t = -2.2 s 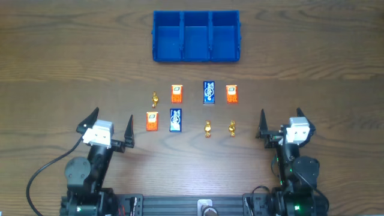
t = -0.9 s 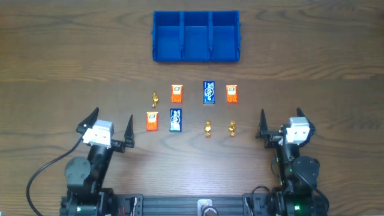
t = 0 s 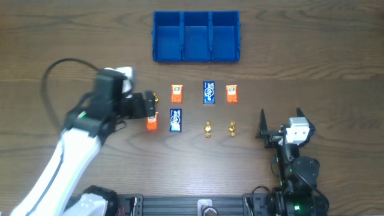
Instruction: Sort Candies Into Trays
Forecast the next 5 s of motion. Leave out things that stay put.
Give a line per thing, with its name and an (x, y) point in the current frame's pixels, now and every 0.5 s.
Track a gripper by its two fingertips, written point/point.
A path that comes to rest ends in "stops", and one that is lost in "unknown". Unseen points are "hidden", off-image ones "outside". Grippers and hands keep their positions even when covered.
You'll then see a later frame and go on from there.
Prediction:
orange Tic Tac box: (152, 121) (152, 121) (153, 121) hidden hidden (167, 46) stops
robot's left gripper: (131, 94)/(159, 95) (141, 118)/(164, 115) (153, 118)/(162, 117) (158, 70)/(167, 69) (164, 19)/(173, 18) (159, 22)/(185, 21) (173, 90)/(196, 90) (181, 90)/(189, 90) (166, 10)/(177, 9) (166, 26)/(179, 25) (215, 36)/(243, 37)

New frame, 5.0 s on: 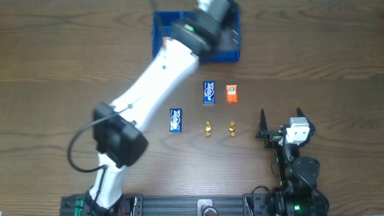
orange Tic Tac box: (232, 94) (232, 94) (232, 94) (233, 94) hidden (163, 47) (159, 47) stops
robot's left gripper: (215, 36)/(243, 37) (231, 87)/(253, 86) (231, 91)/(248, 91) (237, 90)/(245, 90) (179, 11)/(189, 9) (166, 29)/(175, 28) (140, 8)/(172, 5) (72, 75)/(110, 76) (90, 98)/(124, 104) (100, 106)/(131, 112) (100, 106)/(131, 112)

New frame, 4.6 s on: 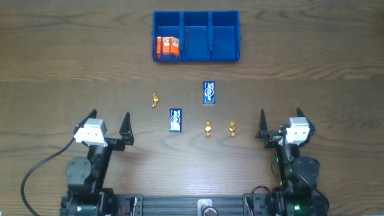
blue Eclipse mint pack: (175, 120) (175, 120) (175, 120) (175, 120) (175, 120) (175, 120) (175, 120) (179, 81) (192, 45) (197, 43) (198, 44)
robot's right gripper: (263, 110)/(296, 108) (263, 110)/(296, 108) (264, 111)/(295, 111) (226, 83)/(256, 81) (164, 118)/(192, 113) (165, 121)/(191, 121) (171, 121)/(182, 121) (173, 85)/(181, 85) (192, 14)/(201, 14) (186, 29)/(204, 28) (193, 46)/(222, 45)

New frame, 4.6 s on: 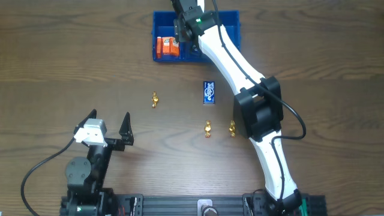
blue Eclipse mint pack: (209, 92) (209, 92) (209, 92) (207, 84) (201, 63) (195, 42) (193, 40) (192, 42) (190, 45) stops
robot's right gripper: (184, 30)/(207, 29) (196, 59)/(225, 59) (196, 97)/(220, 97) (206, 95)/(212, 96) (194, 13)/(203, 14) (191, 30)/(199, 30) (188, 41)/(210, 40) (141, 93)/(166, 87) (146, 104)/(167, 102) (150, 98)/(169, 99) (157, 98)/(164, 98)

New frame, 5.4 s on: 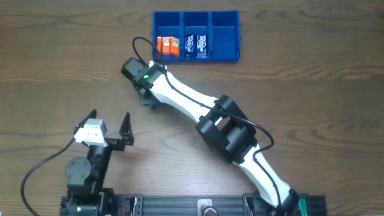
robot's right gripper: (154, 100)/(163, 100) (156, 101)/(161, 101) (185, 51)/(190, 51) (216, 28)/(221, 28) (214, 31)/(229, 32) (191, 82)/(215, 80) (197, 134)/(217, 133) (202, 129)/(212, 129) (208, 117)/(212, 118) (221, 13)/(225, 13) (216, 28)/(232, 28)

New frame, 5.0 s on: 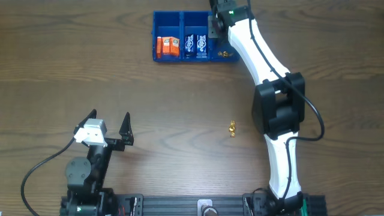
gold-wrapped candy: (232, 128) hidden hidden hidden hidden (232, 41) (228, 40) stops
robot's right gripper: (216, 28)/(232, 28) (217, 82)/(240, 81) (222, 128)/(242, 129) (229, 129)/(234, 130) (230, 63)/(236, 63) (224, 21)/(231, 21) (230, 11)/(253, 11) (304, 59)/(345, 70) (279, 106)/(315, 108) (262, 110)/(295, 108) (262, 110)/(295, 108)

